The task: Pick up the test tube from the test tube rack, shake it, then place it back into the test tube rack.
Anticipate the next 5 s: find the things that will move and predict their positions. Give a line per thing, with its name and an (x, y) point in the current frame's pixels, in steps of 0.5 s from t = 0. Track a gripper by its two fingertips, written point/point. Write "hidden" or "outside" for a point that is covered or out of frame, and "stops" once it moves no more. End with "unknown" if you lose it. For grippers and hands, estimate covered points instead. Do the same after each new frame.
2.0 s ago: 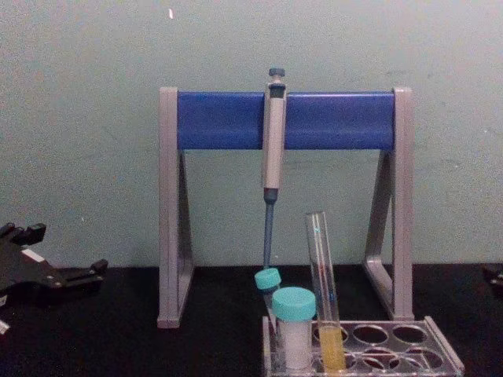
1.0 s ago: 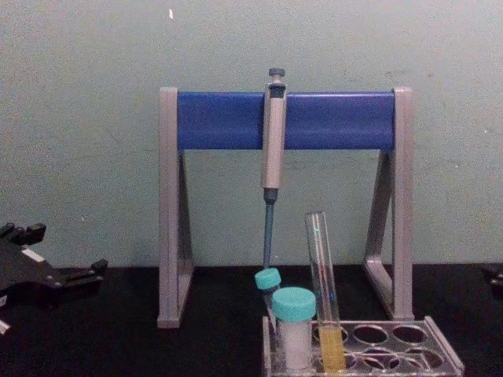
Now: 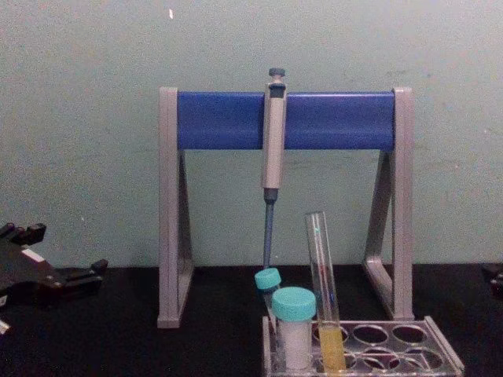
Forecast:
glass test tube with yellow liquid: (327, 305) (327, 305) (327, 305) (327, 305) (327, 305) (327, 305) (327, 305) (329, 304) (332, 303) (333, 303) (334, 297)
robot's right gripper: (489, 270)/outside (488, 284)/outside (437, 290)/(494, 259) (357, 280)/(409, 251) (306, 277)/(357, 250) (292, 278)/(341, 252) (289, 276)/(338, 250) (294, 272)/(332, 252) (309, 266)/(323, 258) (310, 265)/(322, 259) (309, 258)/(321, 251)

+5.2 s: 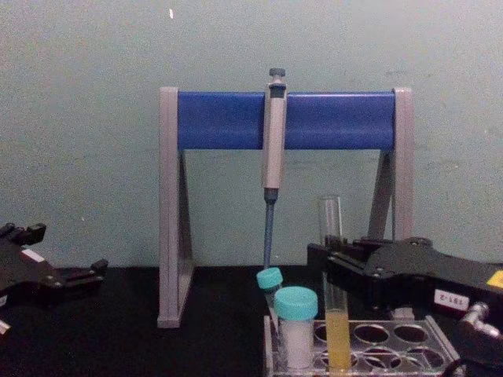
glass test tube with yellow liquid: (335, 293) (350, 250) (358, 211) (367, 172) (364, 162) (354, 171) (343, 180) (377, 182) (413, 188) (365, 196) (350, 188)
robot's right gripper: (314, 252)/(326, 245) (332, 197)/(345, 192) (339, 113)/(351, 109) (342, 109)/(354, 105) (390, 122)/(402, 118) (360, 137)/(373, 134) (329, 130)/(342, 127) (350, 127)/(362, 124) (397, 137)/(411, 133) (350, 147)/(363, 143) (324, 135)/(336, 131)

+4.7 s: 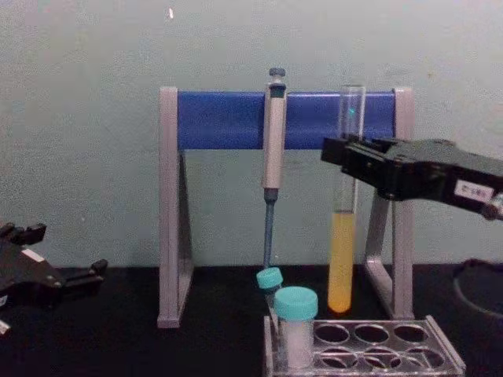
glass test tube with yellow liquid: (346, 199) (353, 181) (377, 182) (365, 185) (352, 188) (348, 188) (375, 177) (377, 174) (374, 178) (364, 199) (354, 230)
robot's right gripper: (328, 145)/(341, 141) (335, 134)/(348, 130) (359, 135)/(372, 131) (388, 143)/(401, 138) (347, 161)/(359, 156) (325, 137)/(337, 132) (357, 129)/(369, 124) (358, 127)/(370, 123) (355, 124)/(367, 120) (346, 137)/(357, 133) (336, 174)/(346, 170)

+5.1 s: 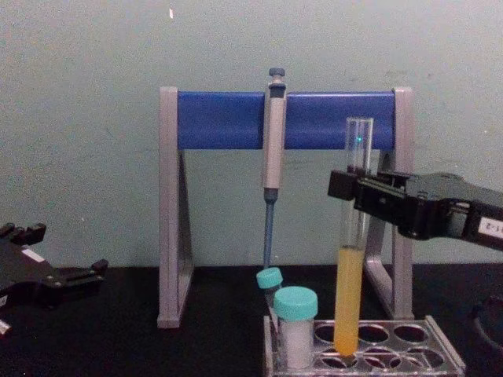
glass test tube with yellow liquid: (353, 236) (349, 248) (345, 260) (342, 274) (340, 288) (338, 300) (335, 302) stops
robot's right gripper: (335, 180)/(345, 175) (332, 190)/(343, 185) (327, 204)/(338, 199) (322, 227)/(333, 222) (320, 247)/(331, 242) (318, 261)/(329, 256) (319, 268)/(330, 262) (314, 271)/(332, 262) (302, 276)/(340, 256) (299, 278)/(345, 254) (317, 181)/(367, 155)

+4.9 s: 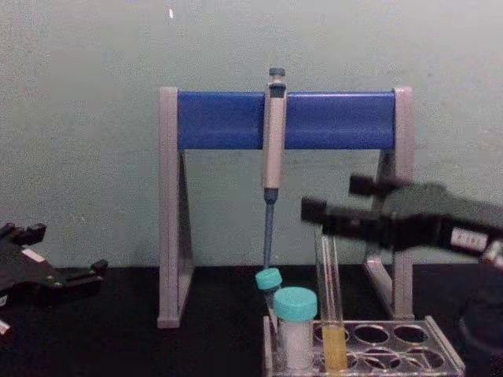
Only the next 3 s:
robot's right gripper: (304, 208)/(352, 182) (410, 167)/(474, 142) (470, 261)/outside (462, 317)/outside (453, 332)/outside stops

